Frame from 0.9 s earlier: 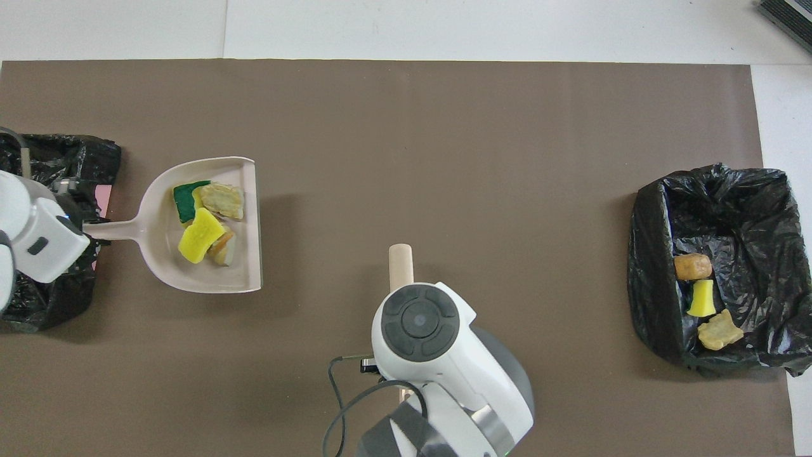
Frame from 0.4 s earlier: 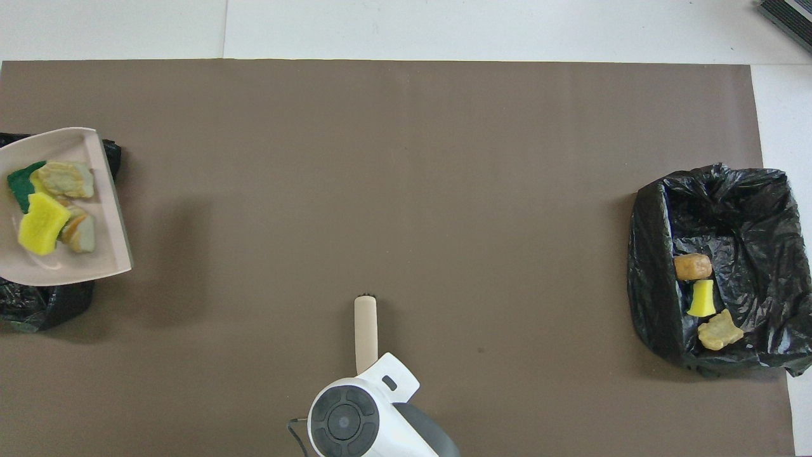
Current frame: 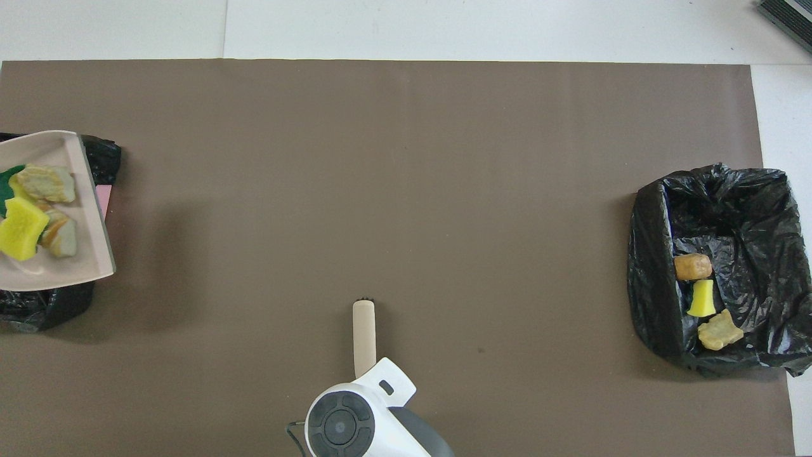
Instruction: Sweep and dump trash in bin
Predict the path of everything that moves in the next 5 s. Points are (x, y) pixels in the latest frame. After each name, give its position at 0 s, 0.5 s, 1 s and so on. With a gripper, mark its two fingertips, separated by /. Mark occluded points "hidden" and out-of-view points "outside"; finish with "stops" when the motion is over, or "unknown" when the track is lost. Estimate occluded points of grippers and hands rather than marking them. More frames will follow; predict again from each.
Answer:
beige dustpan: (30, 212) hidden hidden hidden hidden hidden hidden (32, 190) (69, 182) (223, 169) (313, 165)
yellow sponge piece: (22, 228) hidden hidden hidden (29, 253) stops
green and yellow sponge piece: (8, 188) hidden hidden hidden hidden hidden (10, 183) hidden hidden hidden (32, 182)
pale flat food scrap: (44, 184) hidden (3, 197) (6, 208) (8, 215) (8, 215) (8, 215) hidden (8, 215) stops
bread piece with brown crust: (58, 235) hidden hidden hidden (1, 251) stops
robot's left gripper: outside outside outside outside outside outside outside outside (61, 224)/(49, 208) (212, 227)/(196, 218) (329, 230)/(313, 227)
robot's right gripper: (379, 412)/(357, 412) (405, 371)/(353, 365) (477, 305)/(421, 300) (578, 243)/(520, 247) (695, 208)/(634, 221) (776, 213)/(706, 221) (774, 220)/(706, 228) (776, 222)/(707, 230) (788, 223)/(719, 229) stops

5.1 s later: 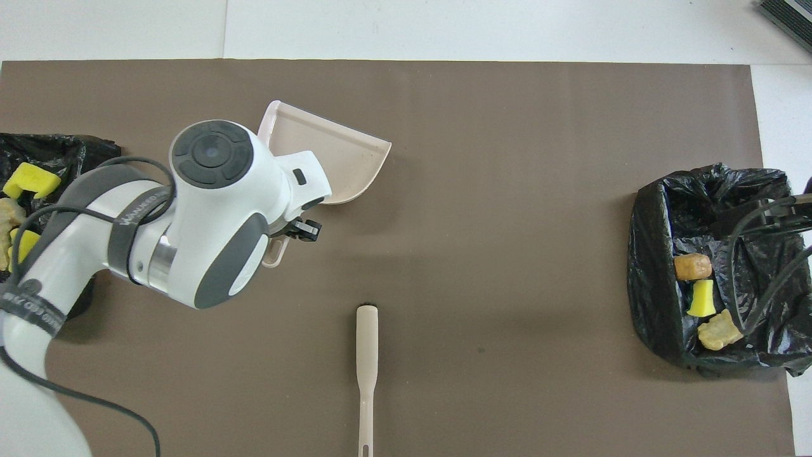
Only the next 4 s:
beige dustpan: (315, 165) (344, 163) (370, 166) stops
robot's left gripper: (336, 228)/(320, 226) (361, 221)/(345, 220) (381, 217)/(365, 217) (389, 208)/(353, 209) (334, 193)/(279, 190) (214, 218)/(146, 210) (103, 232)/(26, 218) (93, 224)/(14, 209) (83, 226)/(3, 213)

